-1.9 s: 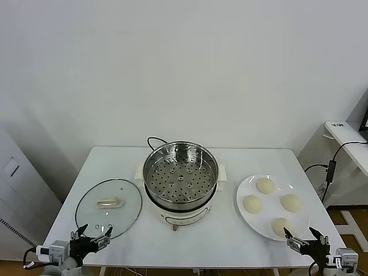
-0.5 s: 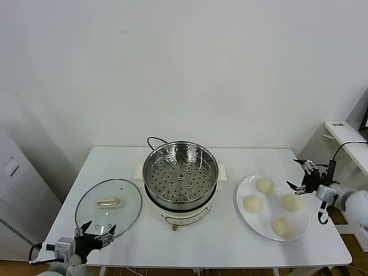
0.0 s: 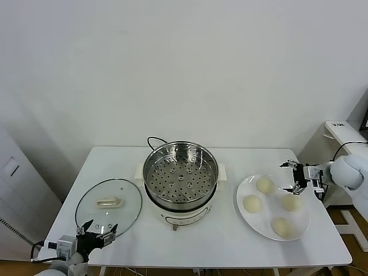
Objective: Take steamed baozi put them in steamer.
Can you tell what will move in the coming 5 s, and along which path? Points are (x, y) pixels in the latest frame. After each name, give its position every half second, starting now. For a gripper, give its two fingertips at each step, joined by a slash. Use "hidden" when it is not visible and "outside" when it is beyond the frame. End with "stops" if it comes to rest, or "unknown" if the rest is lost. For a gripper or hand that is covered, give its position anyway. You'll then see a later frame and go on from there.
white baozi: (265, 185) (265, 185) (265, 185) (261, 182) (242, 164) (223, 145) (199, 141) (182, 151) (181, 160) stops
robot's left gripper: (92, 223)/(115, 227) (94, 223)/(117, 227) (97, 223)/(119, 227) (98, 224)/(121, 228) (99, 223)/(122, 227) (99, 223)/(122, 227) (99, 223)/(122, 227) (99, 222)/(122, 226) stops
robot's right gripper: (280, 169)/(284, 189) (272, 175)/(277, 194) (266, 178)/(271, 193) (266, 179)/(270, 190) (262, 158)/(267, 169) (220, 133)/(229, 143) (187, 139)/(199, 144) (177, 152)/(189, 154) (176, 159)/(189, 162) (174, 152)/(195, 156) (213, 142)/(233, 152)

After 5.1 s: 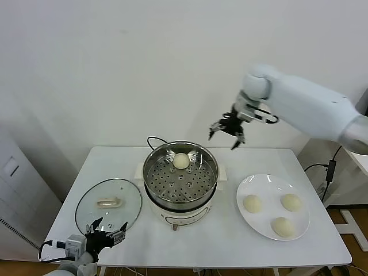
white baozi: (252, 204) (252, 204) (252, 204) (252, 204) (252, 204) (253, 204) (254, 193) (241, 173) (207, 164) (174, 155) (166, 171)
robot's right gripper: (222, 143)/(242, 156) (249, 162)/(261, 181) (251, 183)/(261, 202) (251, 192)/(259, 211) (249, 196)/(256, 213) (252, 201)/(257, 212) (255, 187)/(260, 197) (239, 153)/(243, 164) (202, 142)/(203, 152) (172, 156)/(172, 167) (166, 169)/(166, 179)

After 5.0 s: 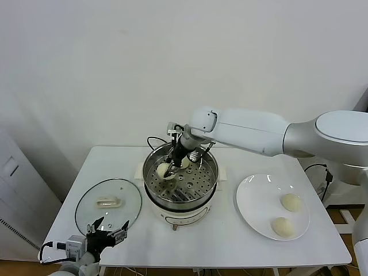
white baozi: (283, 227) (283, 227) (283, 227) (283, 227) (283, 227) (283, 227) (283, 227) (283, 227) (282, 227) (282, 213) (254, 165)
robot's right gripper: (166, 169)/(166, 179) (165, 172)/(164, 185) (172, 158)/(172, 178) (221, 152)/(225, 172) (261, 172)/(268, 192) (275, 192)/(284, 213) (281, 208)/(293, 229) (280, 215)/(291, 236) (281, 221)/(288, 233) (280, 206)/(287, 218) (246, 150)/(252, 161)

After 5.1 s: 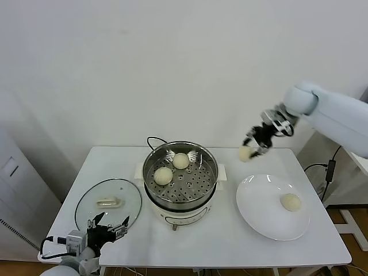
white baozi: (247, 154) (207, 161) (182, 174) (181, 190) (181, 194) stops
robot's right gripper: (236, 144)/(243, 154) (187, 149)/(197, 156) (176, 177)/(189, 180) (176, 192)/(188, 191) (172, 196)/(189, 193) (172, 171)/(195, 171) (227, 134)/(245, 148) (283, 150)/(296, 169) (298, 173)/(310, 193) (296, 184)/(306, 204) (290, 191)/(300, 211)

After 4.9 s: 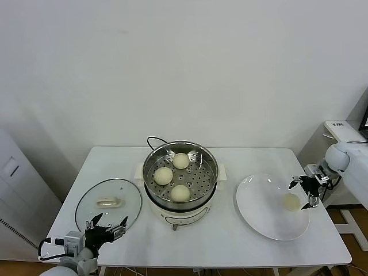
white baozi: (292, 202) (292, 202) (293, 202) (278, 192) (252, 175) (227, 157) (209, 158) (199, 167) (197, 170) (196, 173) (195, 175)
robot's left gripper: (101, 217)/(125, 220) (102, 217)/(125, 220) (102, 216)/(125, 219) (100, 216)/(124, 219) (101, 216)/(125, 219) (102, 216)/(125, 218) (102, 215)/(125, 218) (101, 216)/(125, 218) (101, 216)/(125, 219) (100, 216)/(124, 218) (99, 211)/(123, 213)
robot's right gripper: (291, 190)/(301, 210) (288, 194)/(296, 211) (291, 199)/(296, 208) (291, 187)/(296, 196) (263, 161)/(266, 170) (228, 149)/(229, 158) (207, 154)/(207, 163) (198, 166)/(199, 175) (197, 169)/(197, 182) (198, 156)/(197, 174) (212, 130)/(204, 146)

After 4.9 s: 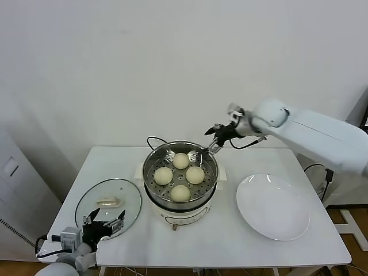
glass lid with cream handle: (109, 209) (109, 209) (109, 209) (109, 209) (109, 209) (109, 209) (109, 209) (108, 209) (106, 207) (97, 198) (91, 183)
robot's left gripper: (99, 212)/(123, 214) (97, 206)/(121, 208) (90, 203)/(114, 207) (79, 195)/(100, 207) (92, 188)/(101, 203) (104, 192)/(107, 206) (107, 191)/(109, 204) (106, 189)/(108, 201) (107, 193)/(108, 197) (100, 188)/(100, 189) (86, 167)/(87, 168)
robot's right gripper: (207, 135)/(201, 152) (236, 119)/(222, 131) (265, 131)/(245, 137) (290, 163)/(268, 164) (293, 178)/(270, 178) (291, 182)/(269, 182) (288, 183)/(266, 184) (284, 183)/(262, 185) (285, 181)/(263, 183) stops

